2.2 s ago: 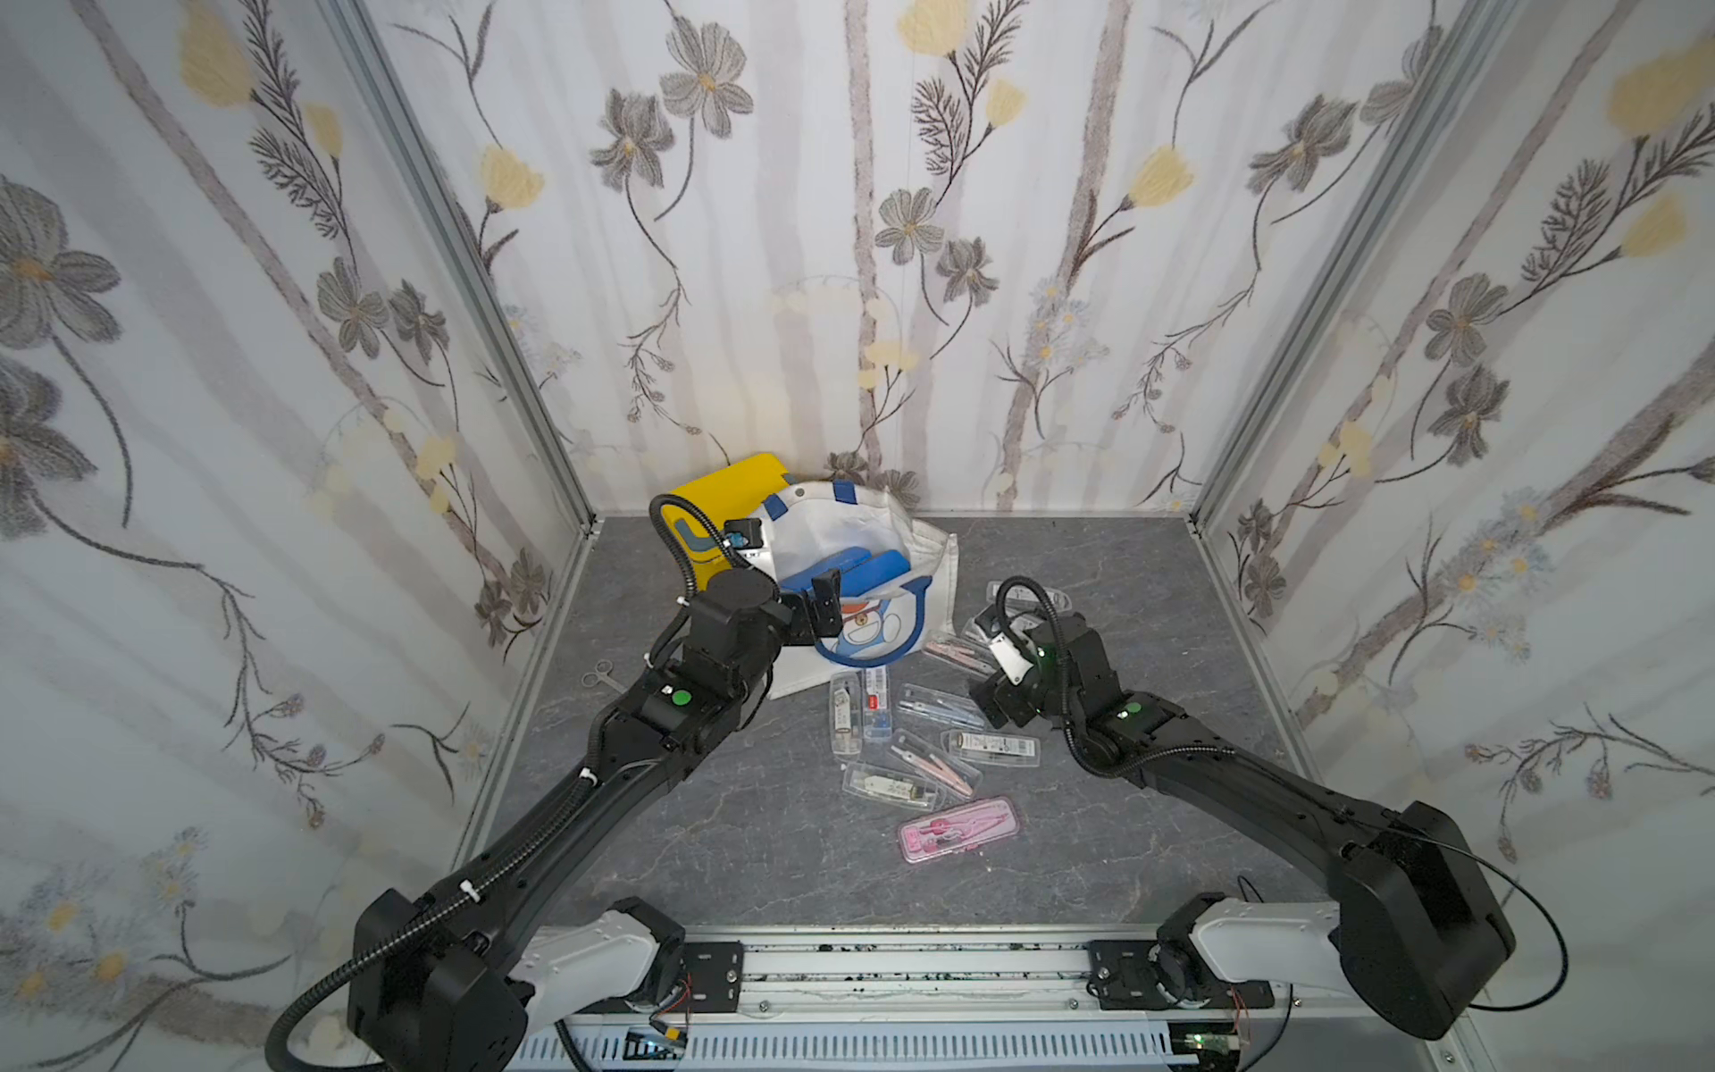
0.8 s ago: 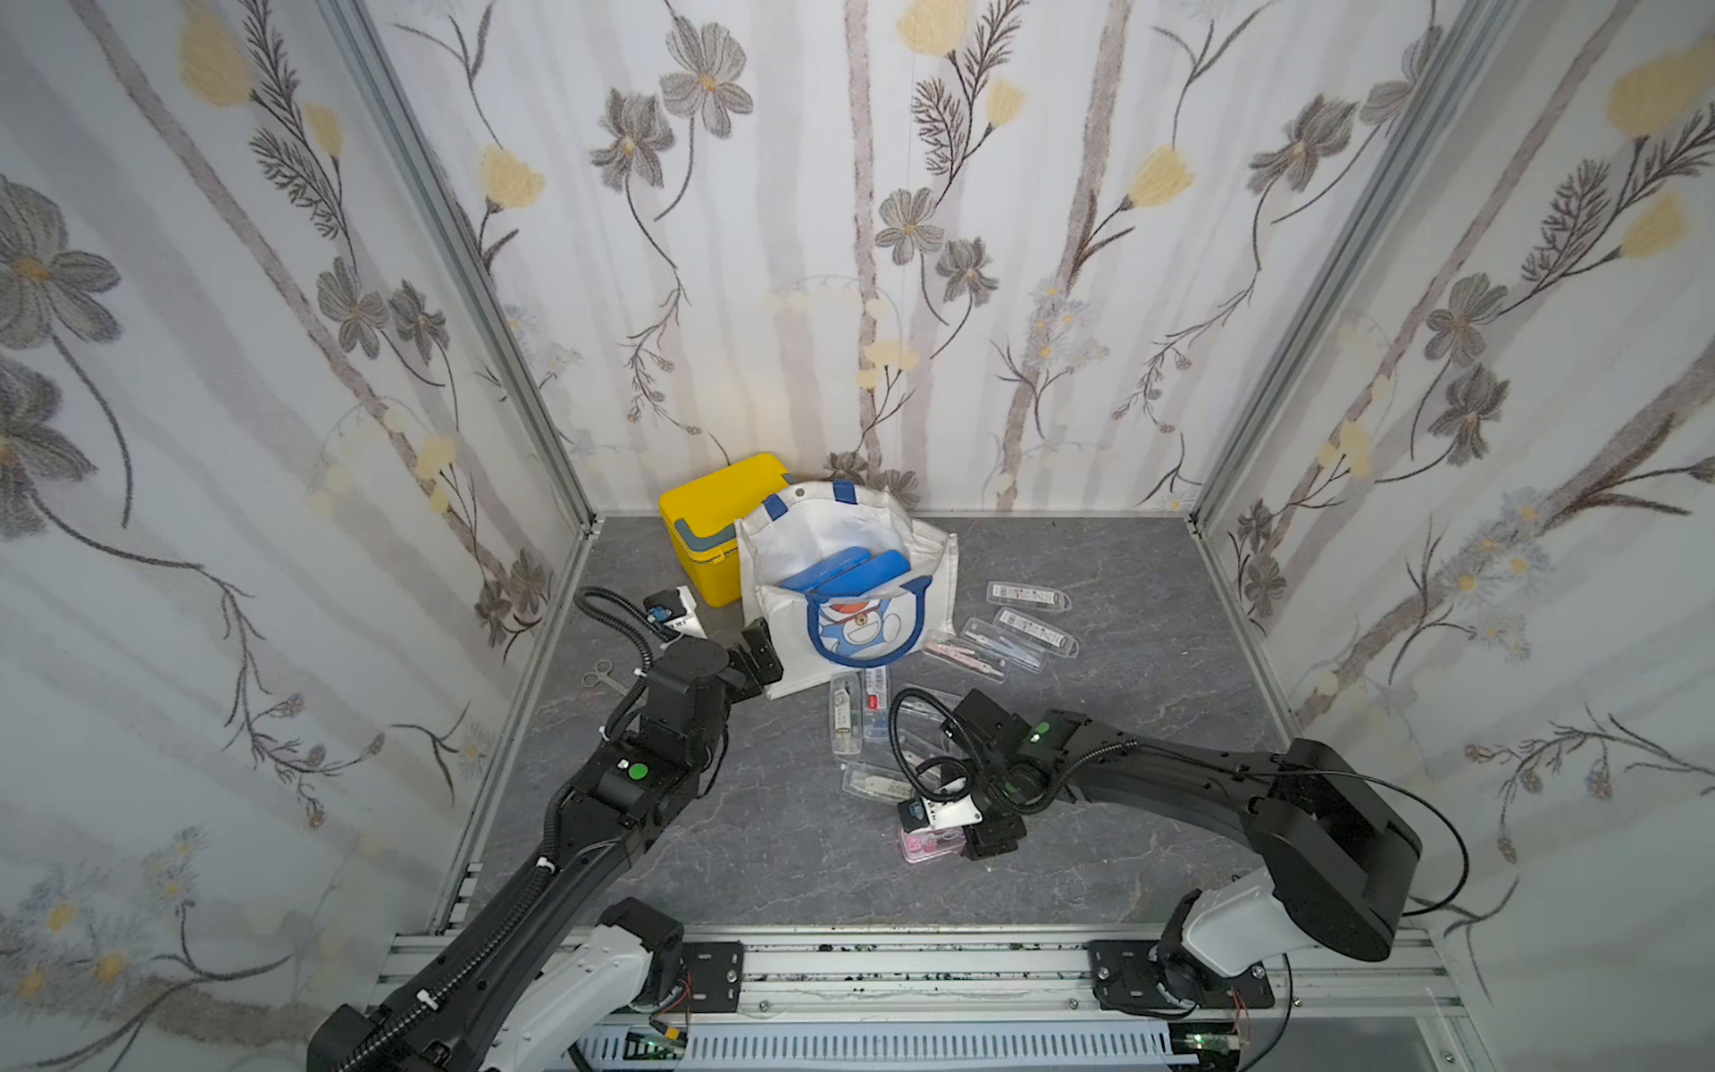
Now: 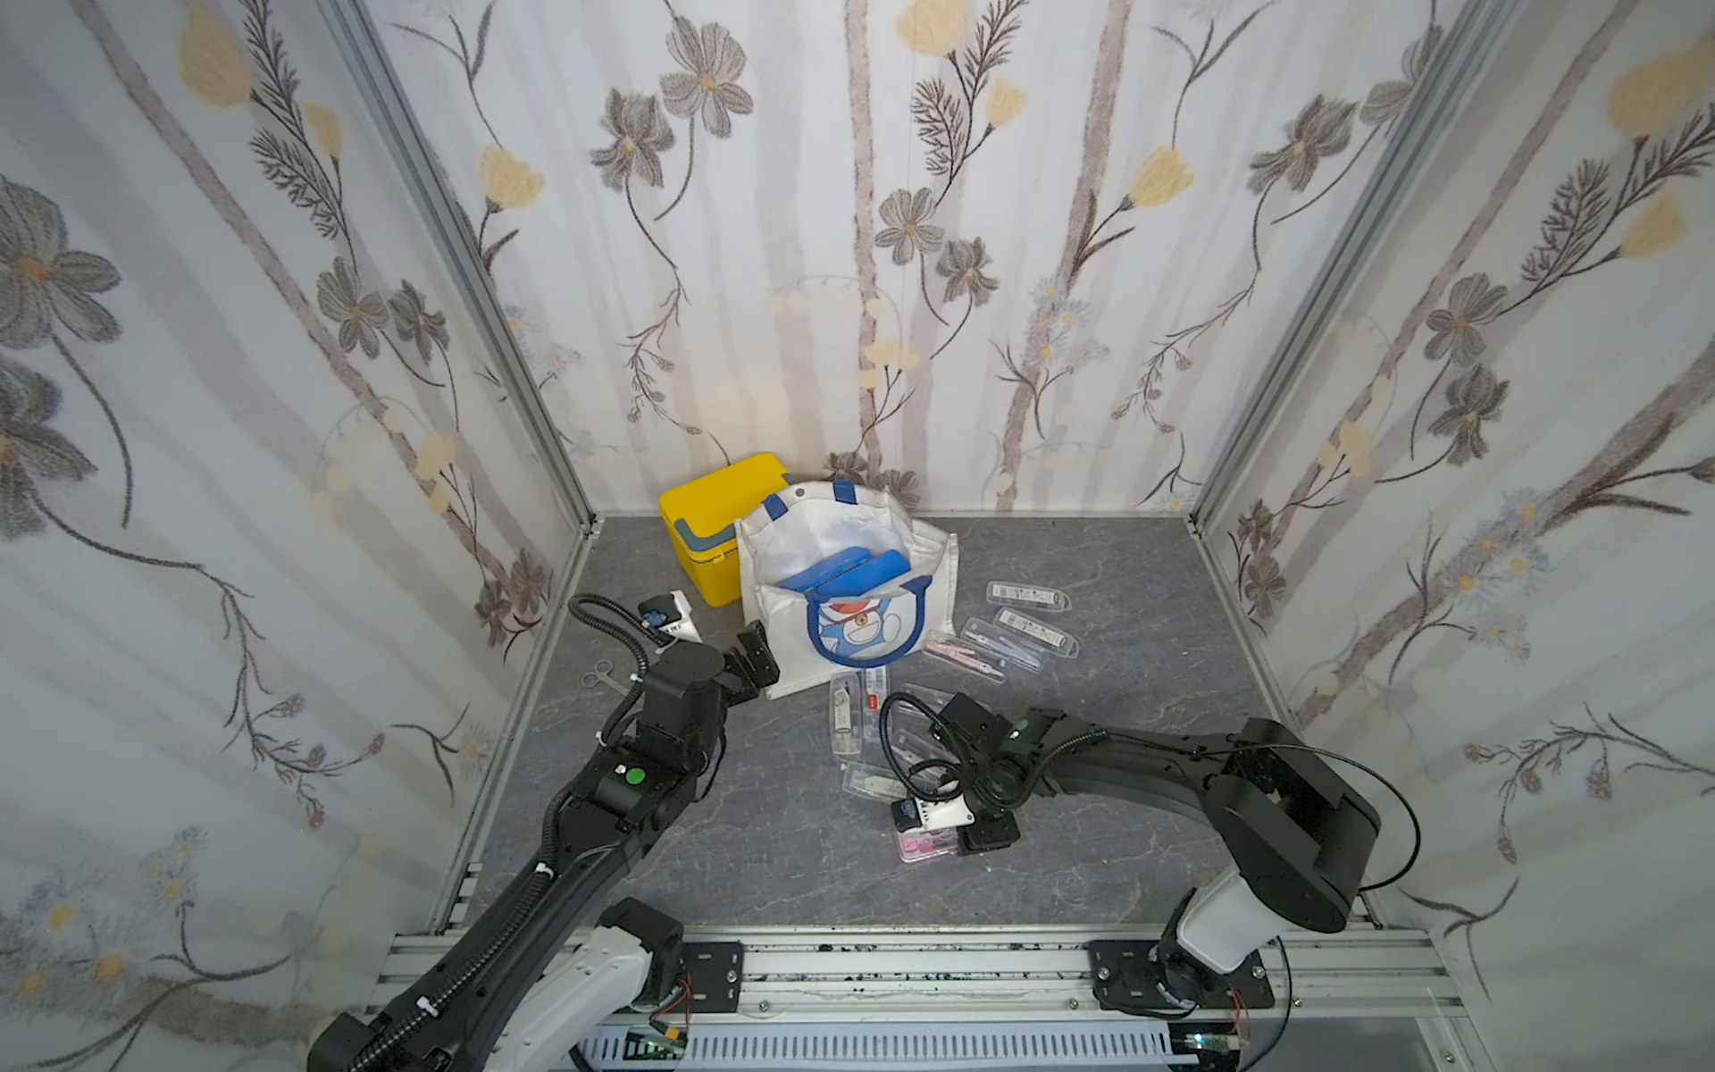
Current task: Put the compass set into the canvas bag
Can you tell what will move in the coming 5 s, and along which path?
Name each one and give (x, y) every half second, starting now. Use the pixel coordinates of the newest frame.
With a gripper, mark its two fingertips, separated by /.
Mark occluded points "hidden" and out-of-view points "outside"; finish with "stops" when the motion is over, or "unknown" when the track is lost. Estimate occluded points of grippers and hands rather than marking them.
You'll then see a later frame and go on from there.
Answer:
pink compass case: (957, 831) (957, 831) (930, 779) (913, 688) (891, 595) (857, 544) (854, 550) (849, 562) (850, 574) stops
right gripper: (965, 852)/(951, 812) (962, 852)/(951, 815) (945, 802)/(936, 763) (933, 712)/(927, 672) (911, 618)/(905, 579) (876, 565)/(874, 528) (870, 571)/(868, 534) (862, 582)/(858, 546) (857, 580)/(853, 539) (878, 571)/(873, 524) (928, 565)/(919, 521)

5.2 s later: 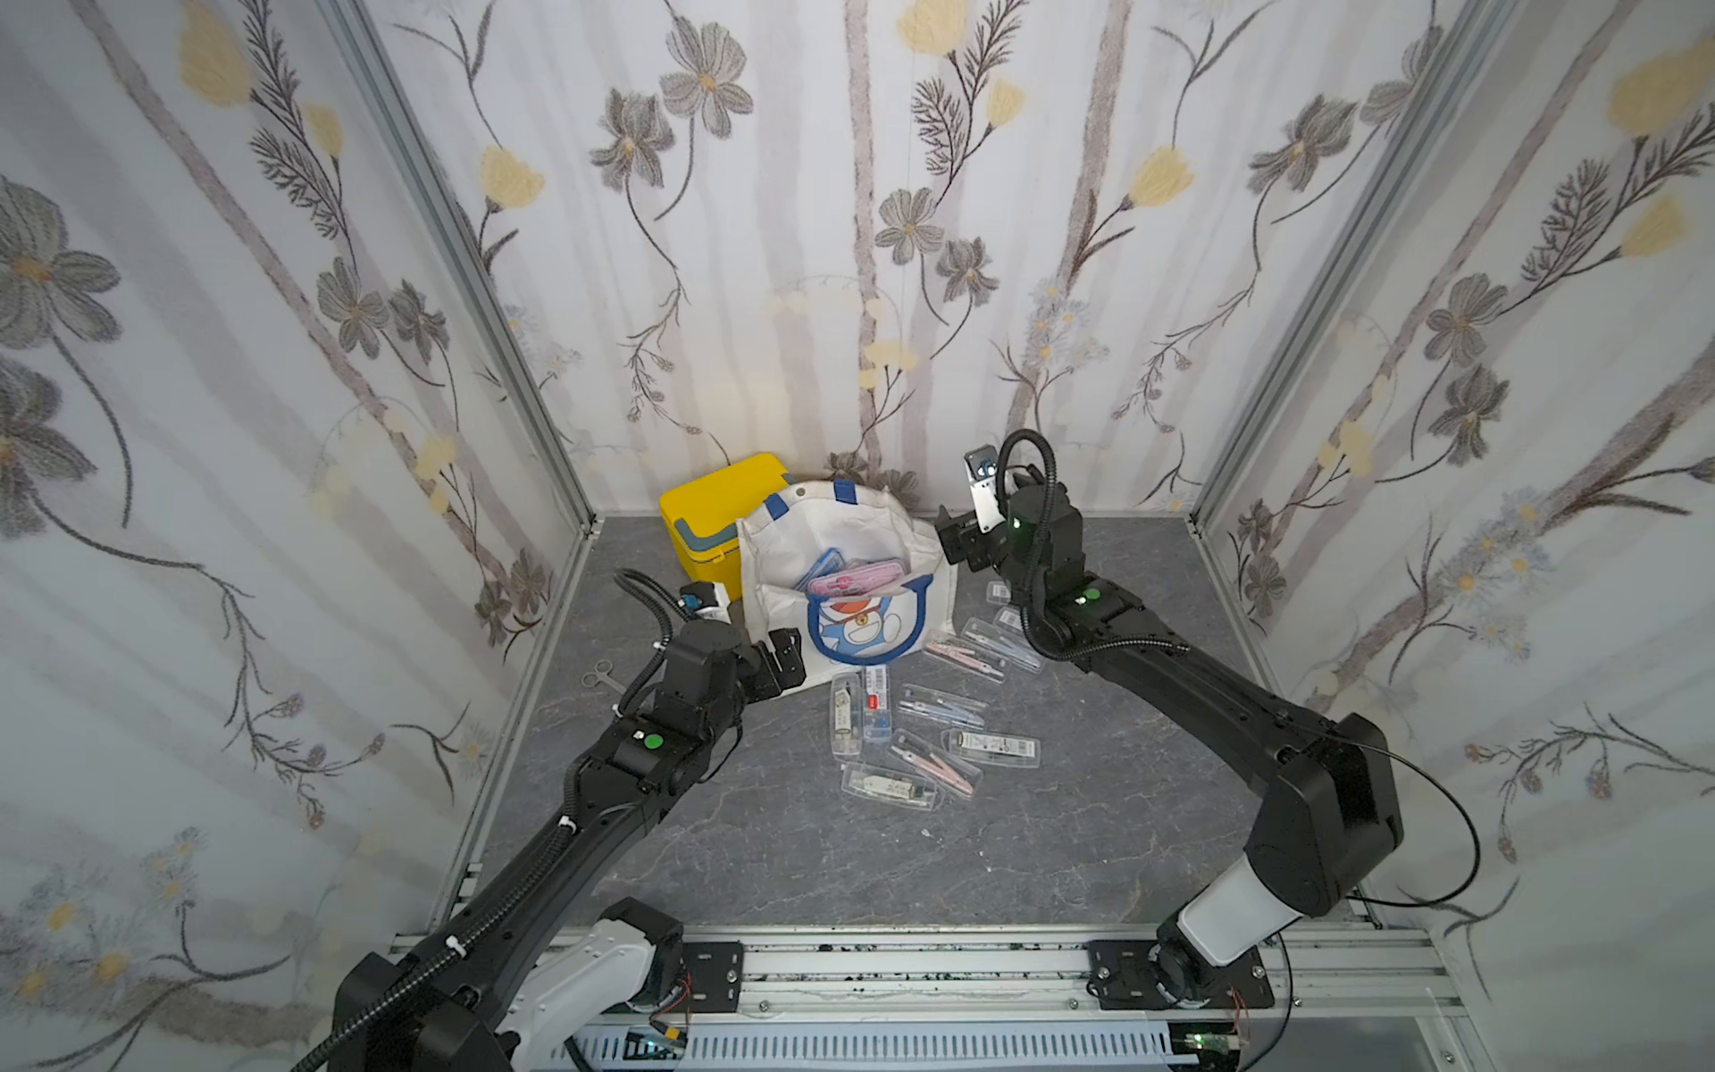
left gripper: (793, 630)/(801, 678) (847, 667)/(852, 710) (860, 697)/(868, 745) (849, 701)/(868, 735) (847, 703)/(872, 729) (849, 708)/(879, 729) (849, 713)/(874, 732) (850, 713)/(873, 731) (852, 713)/(871, 727) (849, 712)/(868, 726) (826, 694)/(845, 713)
right gripper: (949, 563)/(938, 520) (986, 641)/(978, 600) (994, 654)/(991, 611) (1000, 660)/(997, 617) (1003, 666)/(1000, 622) stops

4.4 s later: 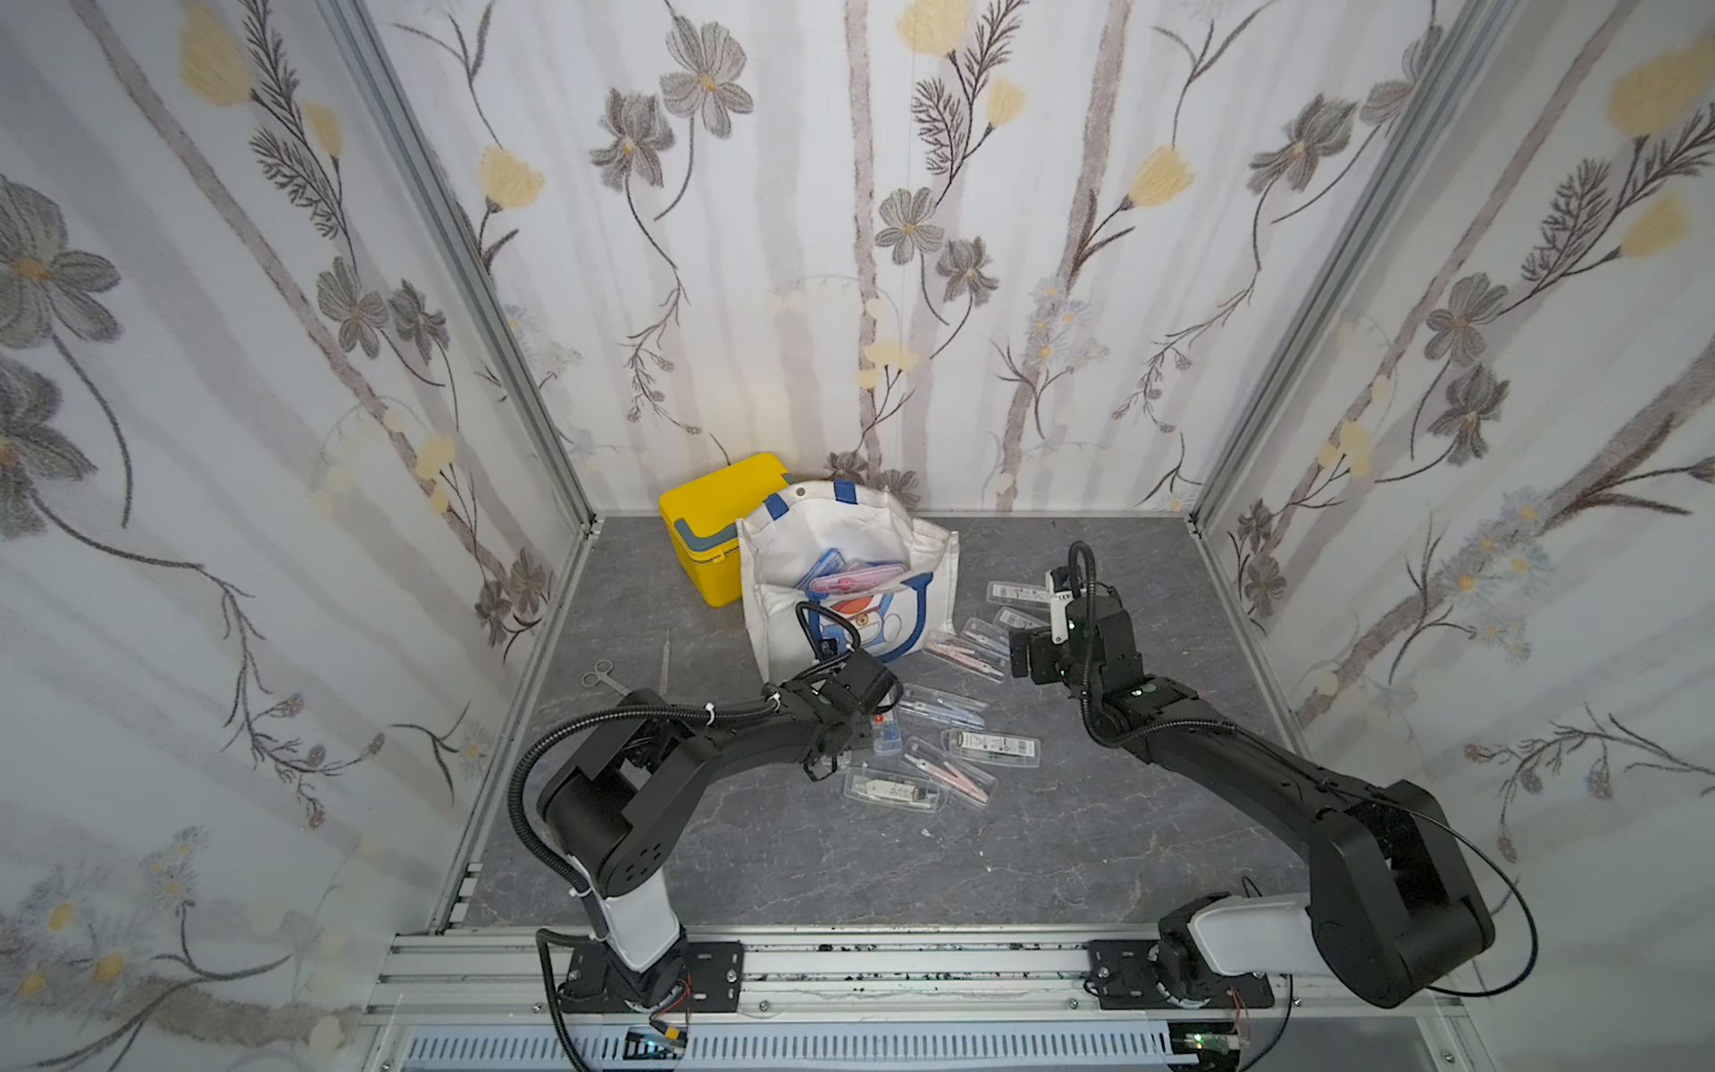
clear case with grey compass: (852, 724) hidden hidden hidden hidden hidden hidden hidden hidden (847, 579) (845, 579)
left gripper: (852, 716)/(871, 729) (836, 697)/(855, 716) (785, 683)/(804, 705) (781, 584)/(802, 601) (796, 528)/(817, 540) (829, 548)/(851, 557) (841, 575)/(864, 583) (843, 577)/(867, 589) (851, 567)/(861, 598) (859, 557)/(856, 607) (850, 589)/(846, 643)
right gripper: (1013, 675)/(1010, 630) (1013, 673)/(1010, 630) (1010, 670)/(1010, 624) (1011, 671)/(1011, 626) (1016, 675)/(1016, 630) (1022, 682)/(1022, 639) (1027, 684)/(1026, 641) (1028, 687)/(1024, 644) (1021, 693)/(1016, 649) (1014, 698)/(1007, 653) (974, 742)/(953, 699)

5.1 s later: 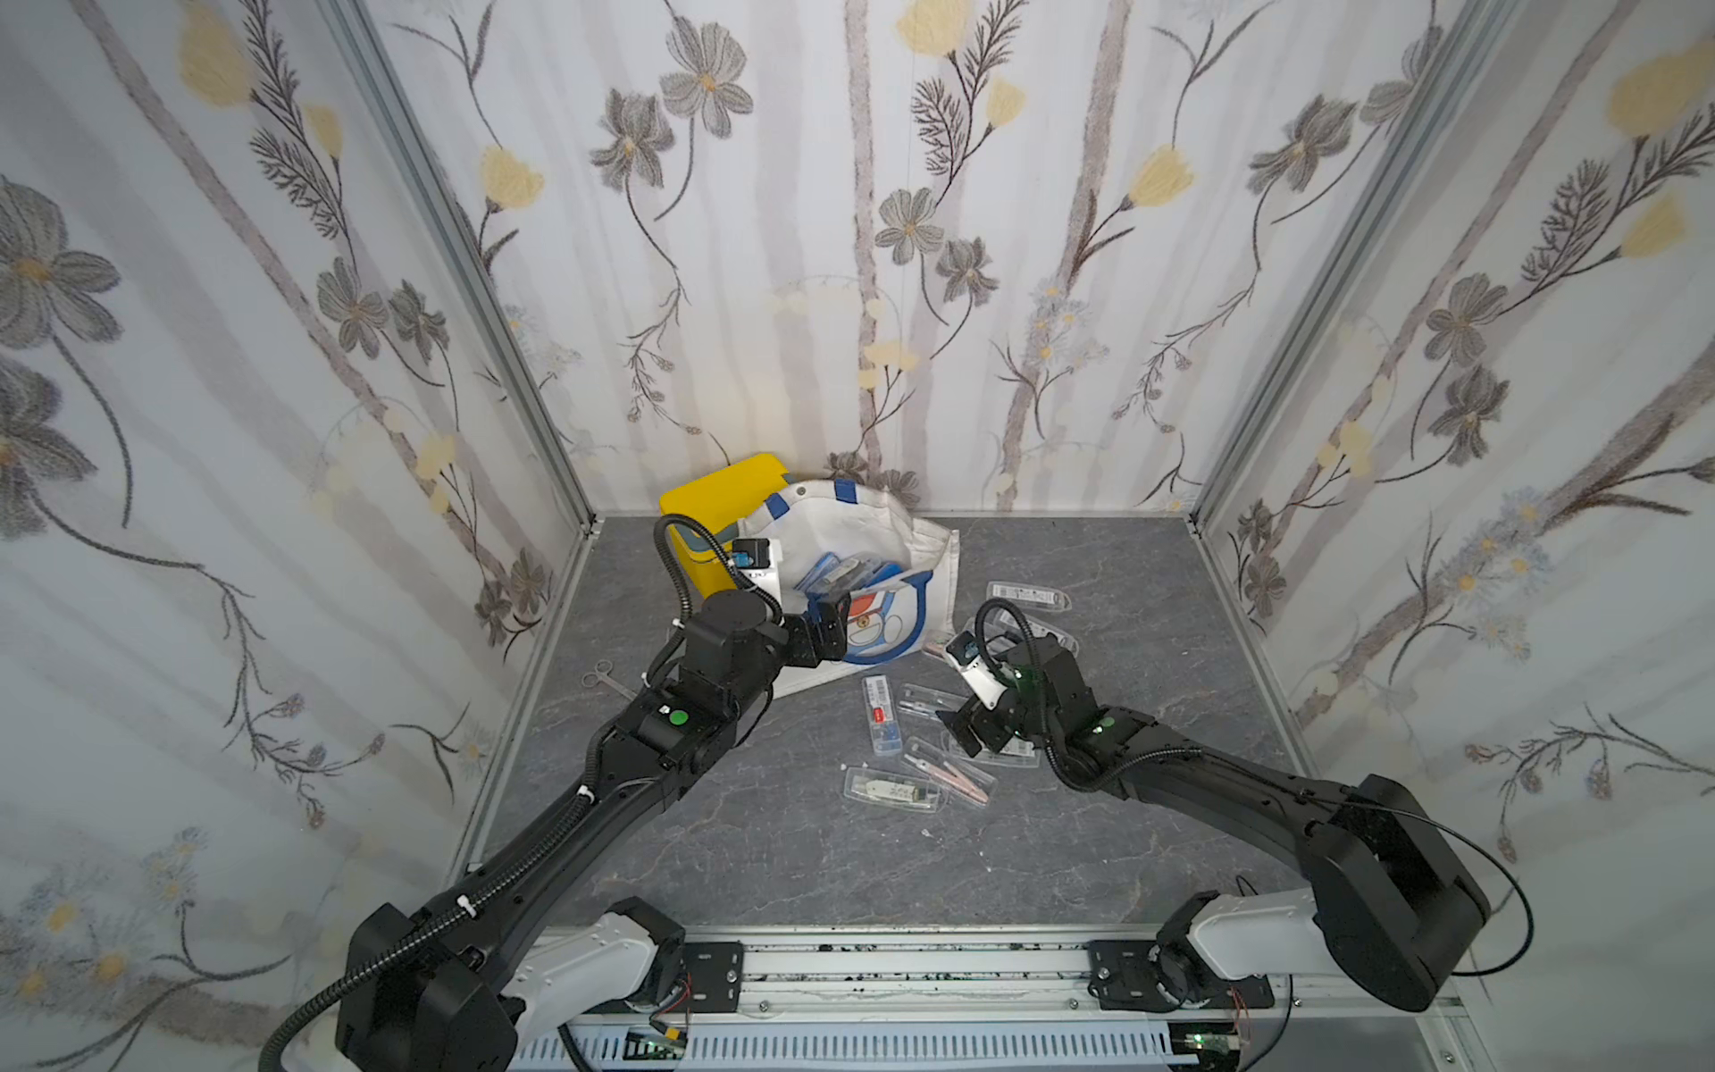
clear compass case with white label: (892, 791) (892, 791) (892, 791) (891, 792) (889, 798) (886, 781) (848, 704) (839, 568) (840, 559) (841, 549) (839, 592)
left gripper: (847, 598)/(844, 651) (794, 604)/(806, 660) (774, 609)/(791, 662) (763, 611)/(779, 665) (757, 612)/(776, 665) (751, 617)/(770, 668) (742, 620)/(763, 670) (740, 622)/(761, 673) stops
right gripper: (965, 753)/(941, 710) (925, 786)/(899, 748) (896, 824)/(885, 782) (888, 826)/(887, 780) (880, 816)/(888, 779) (877, 799)/(885, 764) (844, 721)/(855, 686) (831, 587)/(844, 552) (832, 572)/(848, 543) (833, 557)/(852, 533) (833, 600)/(849, 574)

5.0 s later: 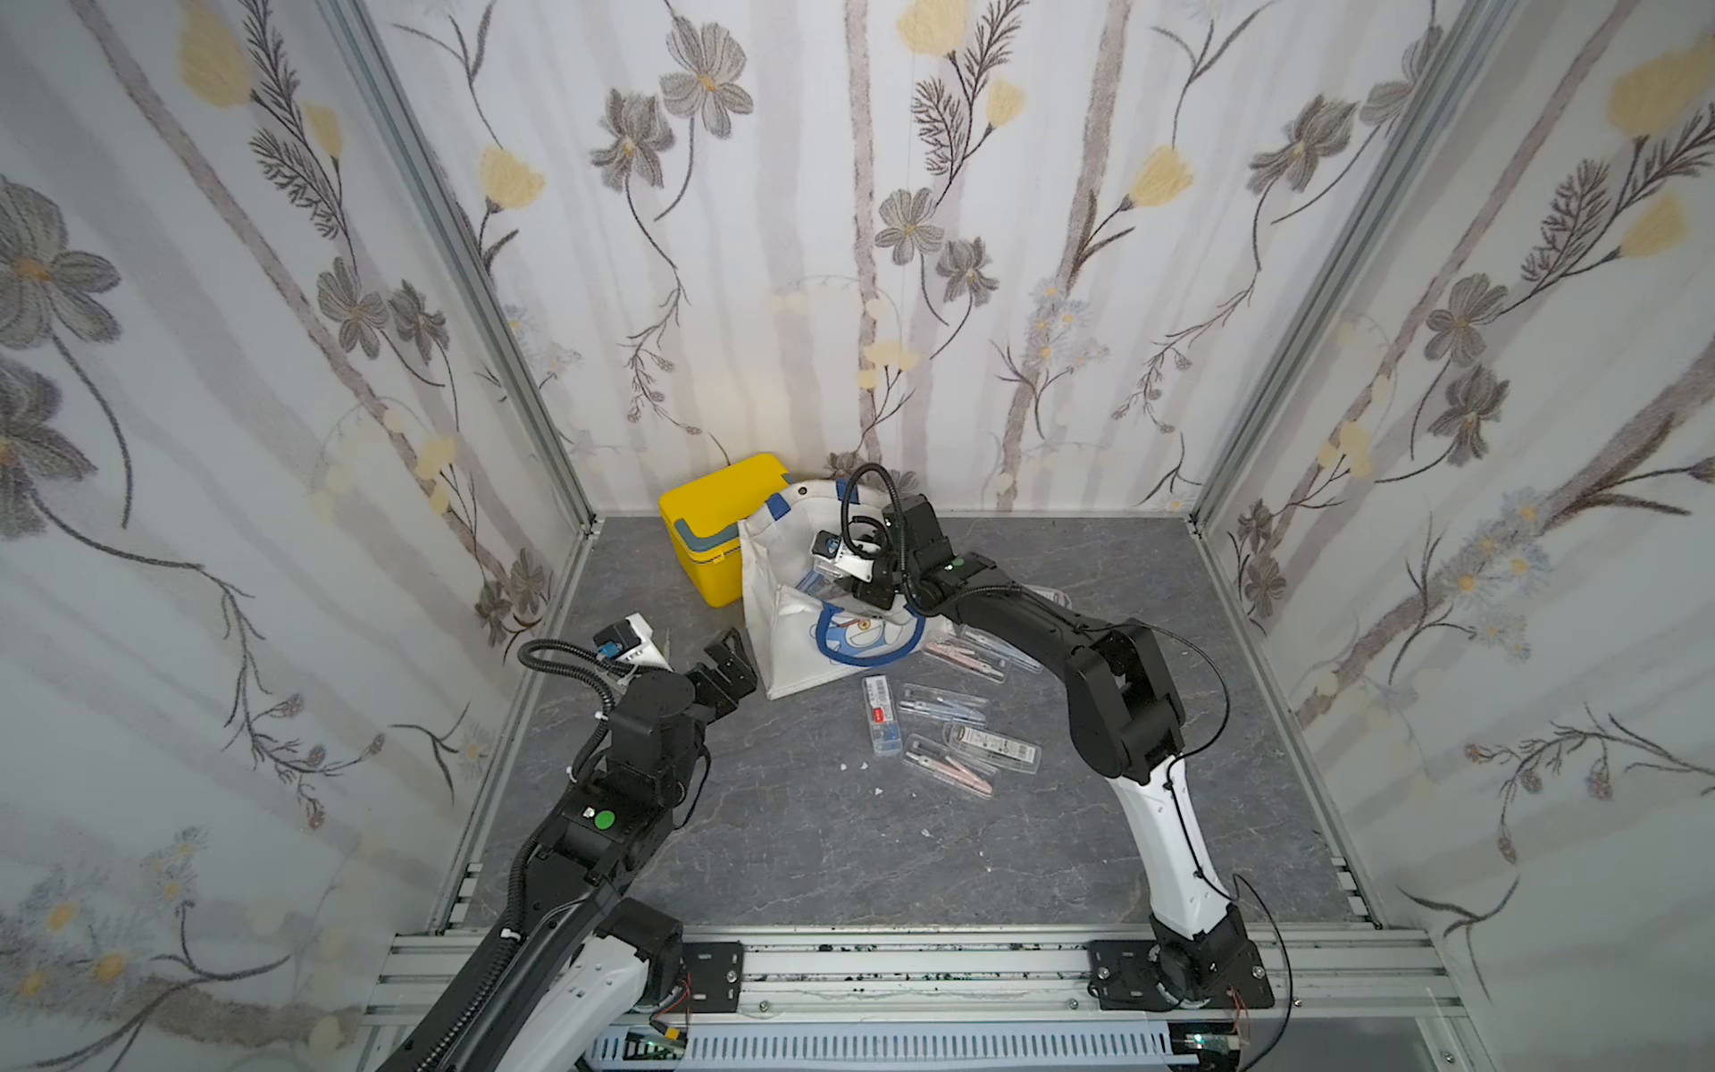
left gripper: (732, 632)/(756, 683) (732, 635)/(756, 686) (732, 635)/(756, 686) (750, 635)/(769, 686) (814, 649)/(826, 696) (860, 666)/(874, 706) (879, 688)/(908, 715) (885, 701)/(920, 720) (884, 705)/(913, 725) stops
right gripper: (833, 600)/(849, 574) (833, 587)/(852, 555) (823, 544)/(857, 531) (911, 587)/(890, 528) (976, 615)/(973, 563) (1020, 641)/(1027, 594) (1032, 662)/(1036, 618) (1037, 670)/(1040, 627) stops

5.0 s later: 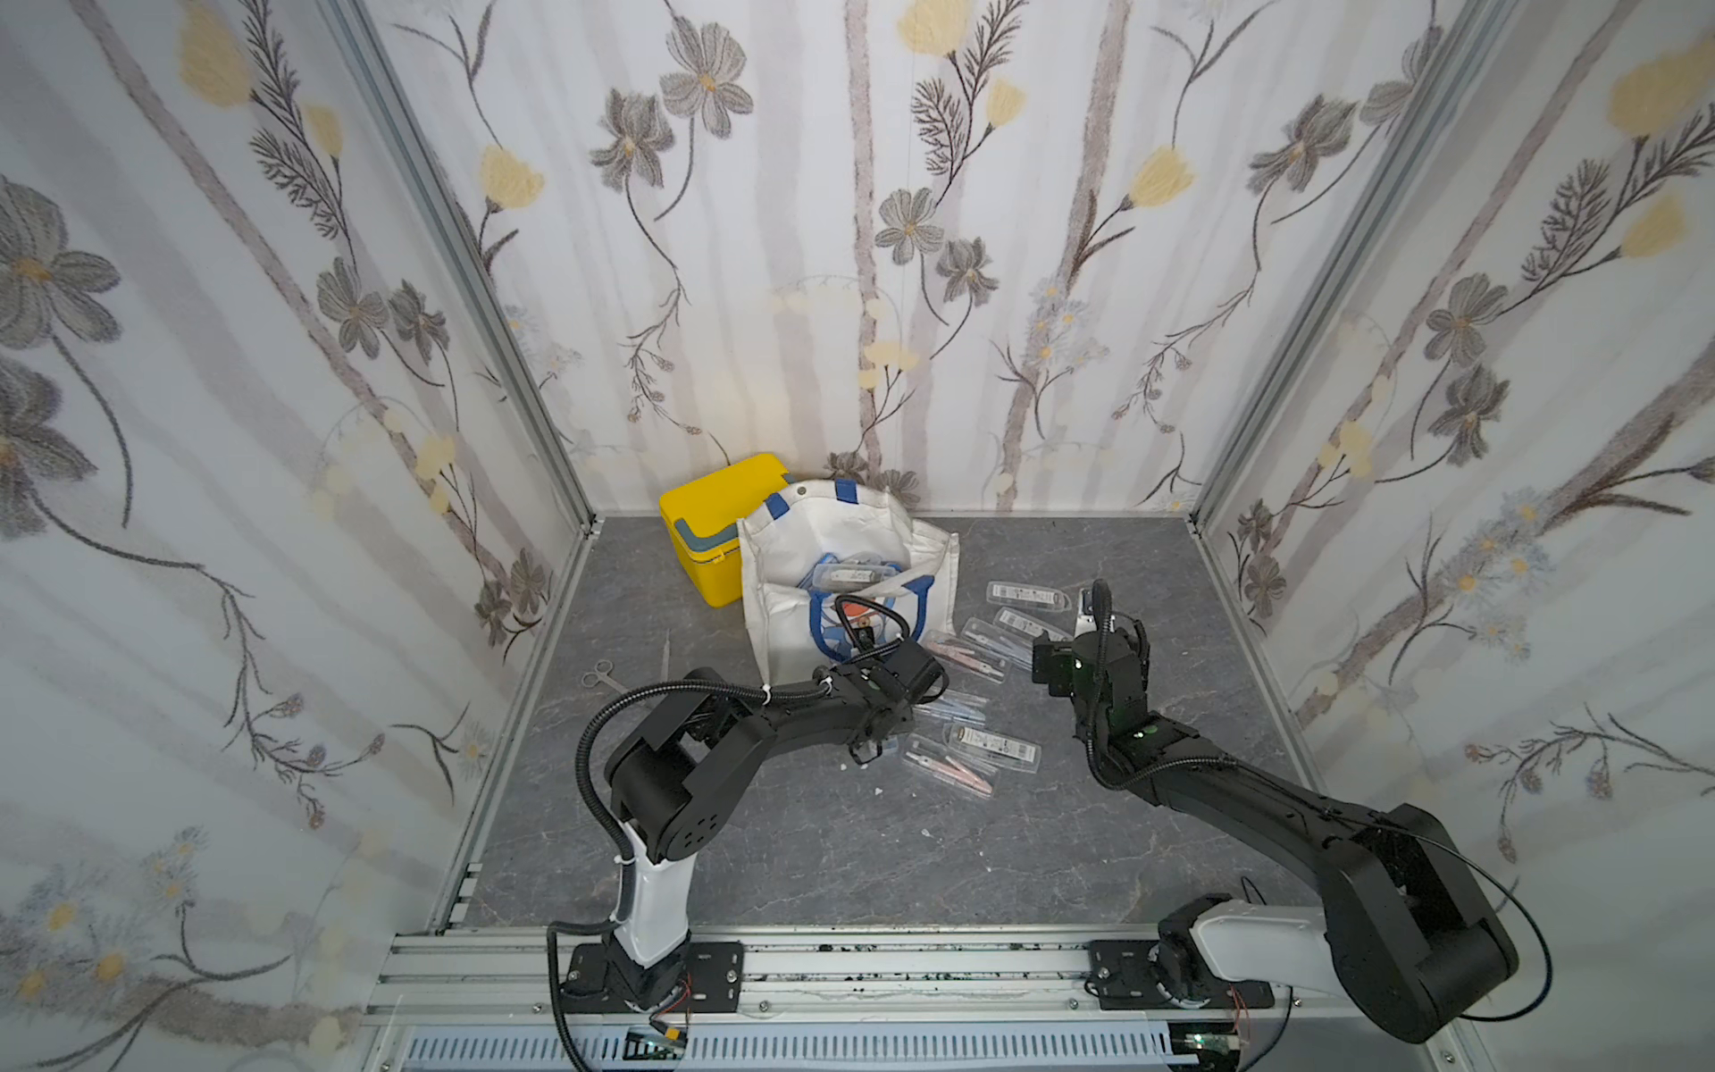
left gripper: (884, 708)/(906, 724) (884, 710)/(906, 726) (879, 710)/(900, 726) (853, 694)/(875, 710) (809, 667)/(831, 683) (807, 576)/(829, 591) (830, 566)/(852, 577) (843, 567)/(866, 575) (843, 579)/(868, 589) (866, 536)/(859, 576) (884, 563)/(876, 614)

